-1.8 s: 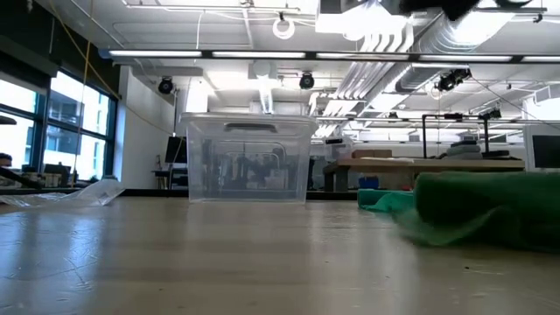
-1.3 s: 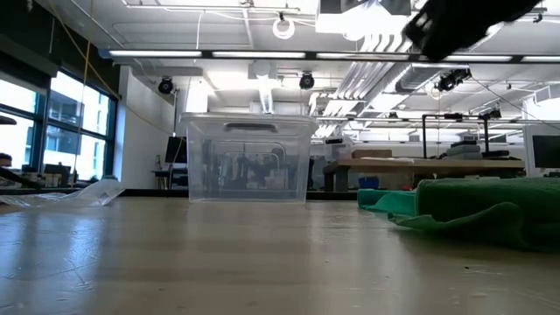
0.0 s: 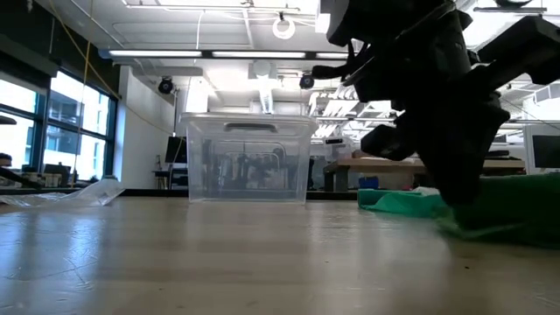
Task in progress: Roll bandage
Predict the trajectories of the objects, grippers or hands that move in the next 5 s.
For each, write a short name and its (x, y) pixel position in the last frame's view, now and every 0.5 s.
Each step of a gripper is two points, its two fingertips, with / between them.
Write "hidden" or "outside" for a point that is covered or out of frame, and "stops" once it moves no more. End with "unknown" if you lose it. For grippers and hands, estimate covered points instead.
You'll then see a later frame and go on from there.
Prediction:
green bandage roll: (512, 211) (396, 112) (323, 192) (324, 192) (317, 192) (290, 188) (284, 180) (263, 180) (253, 178) (241, 169) (206, 151)
robot's left gripper: outside outside (241, 73)/(249, 63) (258, 186)/(266, 183) (282, 227)/(286, 227) (258, 174)/(258, 175) (292, 106)/(292, 106) (255, 112)/(255, 112) (205, 117)/(205, 117) (165, 113)/(165, 113) (169, 99)/(169, 99)
robot's right gripper: (463, 200)/(459, 201) (397, 39)/(396, 39) (433, 85)/(433, 85) (394, 93)/(394, 93) (393, 91)/(393, 91) (406, 49)/(406, 49) (381, 50)/(368, 64) (280, 119)/(277, 123) (270, 193)/(270, 193) (374, 203)/(374, 203) (295, 130)/(295, 130)

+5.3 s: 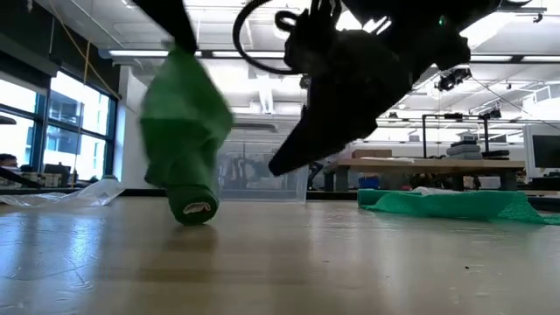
green bandage roll: (185, 140) (206, 112) (332, 83) (347, 99) (328, 126) (316, 141) (306, 152) (299, 159) stops
robot's left gripper: (198, 49)/(198, 49) outside outside outside outside outside (270, 9)/(270, 9) (266, 57)/(266, 57) (266, 52)/(266, 52) (265, 67)/(265, 67) (263, 76)/(263, 76)
robot's right gripper: (275, 170)/(275, 173) (384, 157)/(369, 151) (449, 42)/(429, 53) (506, 62)/(462, 88) (361, 124)/(355, 126) (329, 119)/(329, 119) (323, 136)/(323, 136) (324, 160)/(324, 160) (319, 167)/(319, 167) (304, 145)/(304, 145) (291, 183)/(291, 183)

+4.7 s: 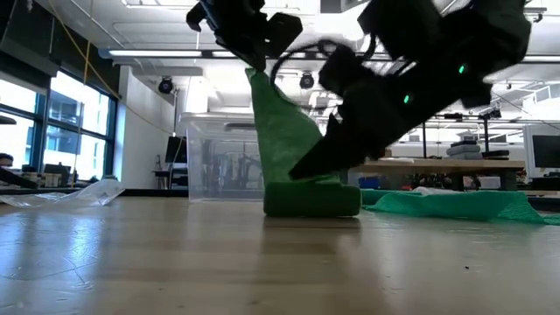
green bandage roll: (301, 164) (299, 163) (286, 155) (286, 132) (334, 112) (350, 98) (288, 94) (308, 107) (350, 123) (355, 123) (347, 126)
robot's left gripper: (265, 71)/(265, 71) (259, 79)/(259, 79) (264, 77)/(264, 77) outside outside outside outside outside outside outside outside
robot's right gripper: (292, 175)/(292, 175) (302, 200)/(302, 200) (318, 141)/(318, 141) (349, 61)/(349, 61) (381, 34)/(381, 34) (446, 82)/(416, 101) (410, 127)/(397, 134) (407, 139)/(392, 147) (408, 129)/(388, 137) (426, 131)/(403, 138) (425, 116)/(382, 125)

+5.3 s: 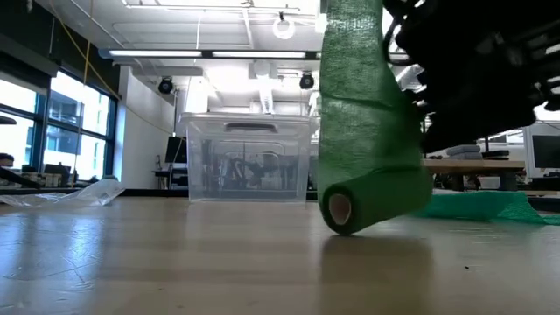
green bandage roll: (370, 131) (370, 135) (360, 160) (347, 192) (337, 196) (333, 196) (323, 195) (319, 195) (324, 198) stops
robot's left gripper: outside outside (284, 11)/(286, 11) (258, 94)/(268, 99) (321, 81)/(330, 74) (310, 133)/(313, 133) (313, 187)/(313, 187) (330, 147)/(330, 147) (333, 211)/(333, 211) (329, 239)/(329, 239) (358, 178)/(358, 178)
robot's right gripper: (419, 148)/(374, 156) (401, 152)/(400, 152) (441, 142)/(441, 142) (349, 182)/(349, 182) (336, 182)/(336, 182) (326, 181)/(326, 181) (323, 178)/(323, 178) (324, 178)/(324, 178) (324, 177)/(324, 177) (326, 183)/(326, 183) (328, 185)/(328, 185)

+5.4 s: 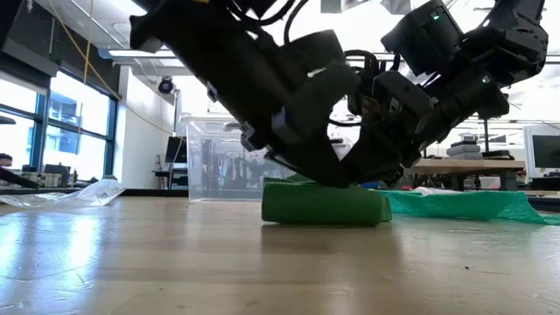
robot's left gripper: (342, 194)/(342, 194) (337, 236)/(337, 236) (344, 163)/(344, 163) (337, 205)/(337, 205) (327, 250)/(327, 250) (320, 213)/(320, 213) (317, 181)/(317, 181) (306, 222)/(306, 222) (295, 217)/(295, 217) (256, 208)/(256, 209) (238, 221)/(242, 220)
robot's right gripper: (328, 184)/(328, 184) (328, 185)/(328, 185) (328, 184)/(328, 184) (330, 186)/(330, 186) (321, 178)/(321, 178) (322, 177)/(322, 177) (323, 177)/(323, 177) (341, 172)/(338, 174) (347, 157)/(342, 168) (394, 154)/(393, 168) (422, 130)/(414, 146)

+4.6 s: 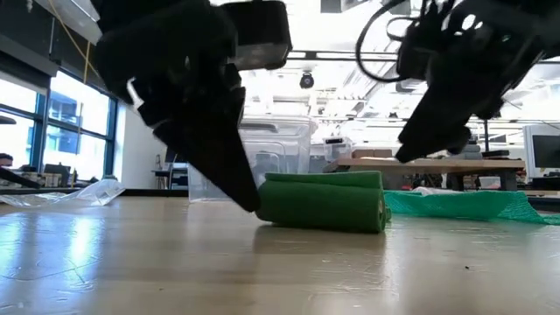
green bandage roll: (324, 202) (324, 202) (351, 204) (356, 204) (365, 191) (348, 133) (329, 103) (320, 116) (318, 110) (322, 81) (280, 78)
robot's left gripper: (251, 208)/(252, 210) (246, 213)/(253, 211) (294, 197)/(306, 185) (301, 194)/(313, 180) (324, 177)/(324, 176) outside outside outside outside outside outside
robot's right gripper: (402, 143)/(399, 159) (422, 126)/(414, 143) (418, 106)/(410, 127) (418, 105)/(409, 125) (420, 105)/(409, 124) (393, 94)/(387, 113) (366, 196)/(366, 202) (352, 180)/(345, 188) (357, 233)/(355, 233) (336, 154)/(335, 154) (343, 163)/(343, 163)

